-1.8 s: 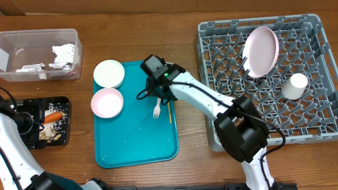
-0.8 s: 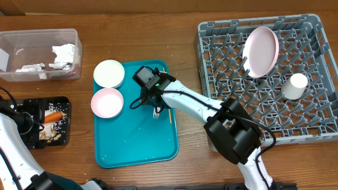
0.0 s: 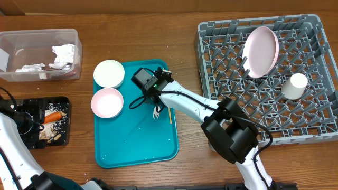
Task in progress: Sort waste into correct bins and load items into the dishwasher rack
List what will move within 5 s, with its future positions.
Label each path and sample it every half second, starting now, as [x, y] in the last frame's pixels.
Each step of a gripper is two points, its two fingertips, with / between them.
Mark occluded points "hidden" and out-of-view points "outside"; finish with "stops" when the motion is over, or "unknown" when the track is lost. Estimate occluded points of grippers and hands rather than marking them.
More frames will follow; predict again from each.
pale plastic fork: [160, 96] [161, 96] [161, 98] [162, 98] [208, 52] [210, 49] [210, 53] [210, 55] hidden [210, 59] [210, 59]
robot's right gripper: [155, 98]/[165, 99] [159, 98]/[165, 99] [161, 101]/[164, 102] [163, 98]/[166, 99] [207, 50]/[210, 50] [208, 46]/[213, 45] [206, 59]/[213, 58] [179, 54]/[202, 50] [156, 90]/[171, 87] [154, 104]/[168, 101] [161, 103]/[165, 102]

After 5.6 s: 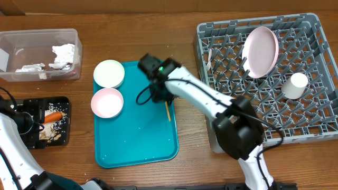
wooden chopstick: [164, 93] [218, 36] [212, 53] [212, 59] [212, 64] hidden [212, 64] stops
robot's right gripper: [166, 96]/[167, 96] [218, 45]/[218, 45] [212, 59]/[214, 58] [206, 66]/[225, 63] [188, 47]/[212, 45] [140, 78]/[166, 70] [117, 99]/[140, 89] [126, 101]/[149, 92] [114, 102]/[137, 94] [111, 108]/[132, 103] [122, 106]/[133, 103]

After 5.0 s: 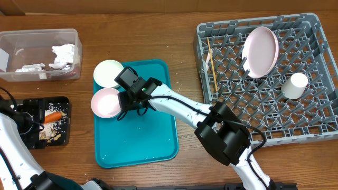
pink bowl: [107, 103] [119, 99] [131, 95] [170, 79] hidden hidden [295, 98] [302, 99] [292, 98] [284, 99] [276, 102]
robot's right gripper: [122, 106]/[133, 103] [126, 106]/[131, 105] [139, 106]/[139, 106] [198, 79]/[198, 79] [254, 87]/[254, 87] [299, 94]/[299, 94] [302, 110]/[302, 110] [308, 111]/[308, 112] [305, 111]/[306, 111] [281, 107]/[281, 107] [268, 107]/[284, 115]

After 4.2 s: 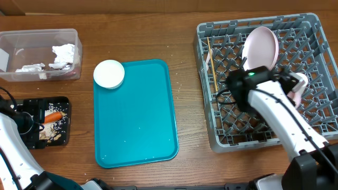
pink bowl: [288, 97] [281, 100] [275, 103] hidden [268, 106] [266, 106] [264, 103] [250, 95] [238, 94] [236, 98] [236, 103]
robot's right gripper: [294, 107]/[294, 107] [277, 107]/[282, 110] [262, 104]/[281, 114] [228, 98]/[259, 98] [238, 98]/[262, 98] [238, 104]/[254, 103] [247, 104]/[248, 104] [238, 93]/[238, 93] [229, 86]/[229, 86] [238, 96]/[238, 96] [236, 100]/[236, 100]

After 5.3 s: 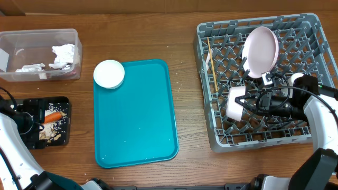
pink bowl: [236, 103] [243, 103] [250, 115] [250, 117] [250, 117] [250, 117] [251, 119] stops
robot's right gripper: [236, 101]/[236, 101] [247, 97]/[248, 98] [267, 96]/[270, 101] [287, 96]/[293, 101] [264, 98]/[265, 98] [260, 108]/[260, 108] [260, 104]/[260, 104] [258, 118]/[258, 118] [253, 106]/[256, 108] [193, 81]/[211, 78] [132, 89]/[151, 84]

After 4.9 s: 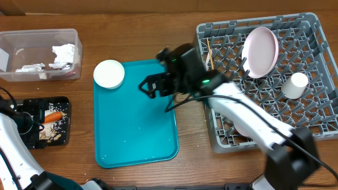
white bowl: [109, 74] [109, 74] [109, 74] [109, 74] [110, 75] [115, 77] [136, 76] [182, 68] [229, 61] [236, 67] [230, 75]
robot's right gripper: [141, 88]/[160, 83] [121, 81]/[140, 78] [120, 71]/[138, 69] [118, 80]/[135, 78] [122, 80]/[136, 78] [129, 82]/[138, 81] [142, 78]/[142, 78] [172, 71]/[172, 71] [257, 61]/[257, 61] [261, 68]/[262, 68] [251, 78]/[252, 79]

